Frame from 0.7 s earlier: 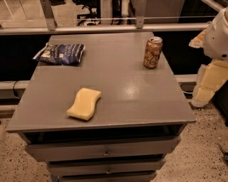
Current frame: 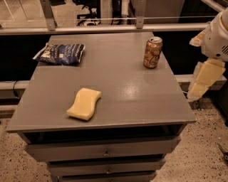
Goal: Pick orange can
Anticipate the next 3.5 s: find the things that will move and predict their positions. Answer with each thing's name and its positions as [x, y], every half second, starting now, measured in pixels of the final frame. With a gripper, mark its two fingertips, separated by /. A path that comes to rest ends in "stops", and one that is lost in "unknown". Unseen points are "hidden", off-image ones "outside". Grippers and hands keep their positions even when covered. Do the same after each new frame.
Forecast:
orange soda can: [153, 53] [153, 53] [153, 53] [153, 53] [153, 53] [155, 49] [158, 42] [159, 38]
robot gripper: [191, 98]/[191, 43] [177, 87]/[183, 40] [163, 75]/[175, 37] [151, 65]/[166, 36] [146, 56]/[156, 38] [149, 49]/[156, 38] [152, 43]/[160, 32] [153, 38]/[161, 28]

